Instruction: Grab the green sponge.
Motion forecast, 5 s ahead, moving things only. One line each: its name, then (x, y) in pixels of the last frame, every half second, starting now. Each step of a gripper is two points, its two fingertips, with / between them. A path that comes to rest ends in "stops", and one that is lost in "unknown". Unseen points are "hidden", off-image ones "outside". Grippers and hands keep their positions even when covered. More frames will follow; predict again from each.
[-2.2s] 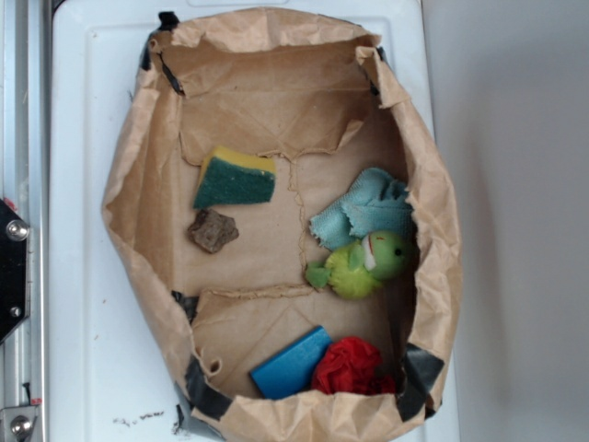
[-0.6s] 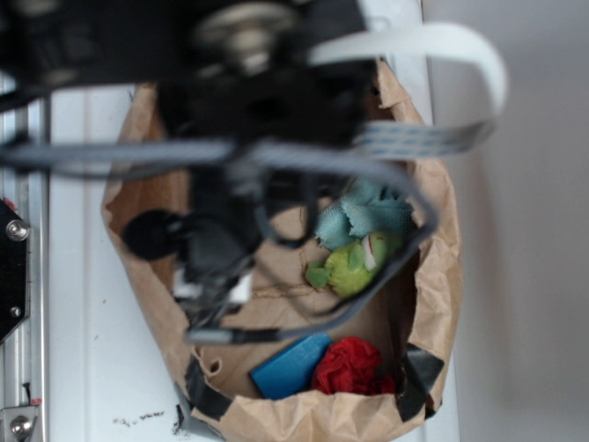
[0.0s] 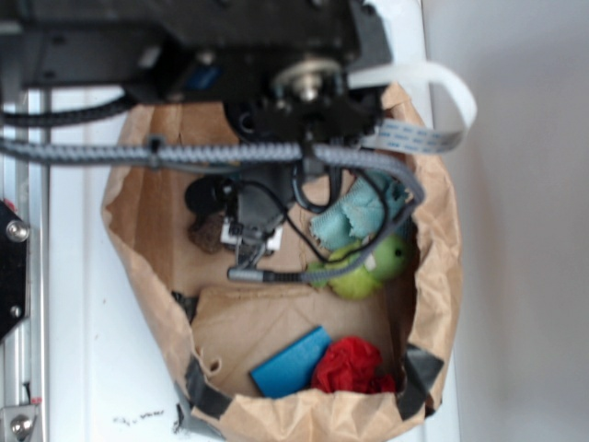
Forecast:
black robot gripper: (255, 235)/(270, 99) (257, 230)/(270, 99) (250, 238)/(263, 109) (240, 252)/(252, 128) (256, 252)/(264, 128) (279, 253)/(285, 127) (295, 257)/(300, 129) (296, 262)/(302, 136) (288, 270)/(301, 147) (276, 280)/(300, 159) (279, 276)/(301, 155)

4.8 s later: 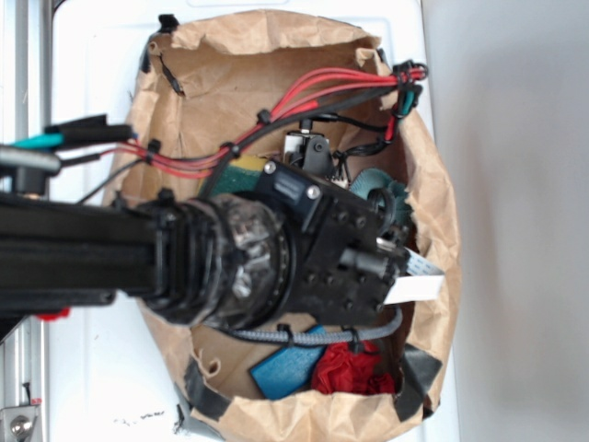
green and yellow sponge: (234, 179) (232, 179) (225, 181) (217, 183) (210, 185) (210, 185) (210, 185) (210, 185) (210, 185) hidden hidden
black robot gripper: (274, 281)/(302, 160) (285, 270)/(301, 148) (292, 263)/(304, 140) (300, 256)/(308, 132) (307, 249)/(311, 124) (276, 241)/(289, 118) (243, 236)/(263, 112) (225, 231)/(249, 111) (191, 236)/(220, 117) (166, 241)/(198, 123) (166, 240)/(198, 127)

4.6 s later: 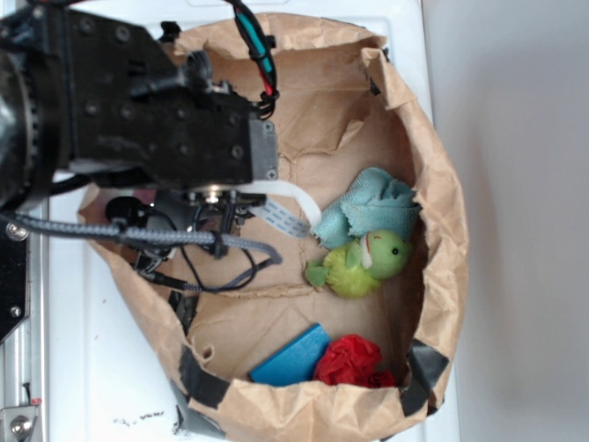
black robot gripper: (162, 241)/(195, 124) (167, 240)/(198, 128) (171, 238)/(201, 132) (177, 234)/(204, 139) (184, 228)/(206, 148) (191, 223)/(208, 157) (207, 220)/(221, 162) (232, 224)/(244, 164) (238, 238)/(250, 175) (255, 244)/(266, 179) (274, 244)/(283, 177)

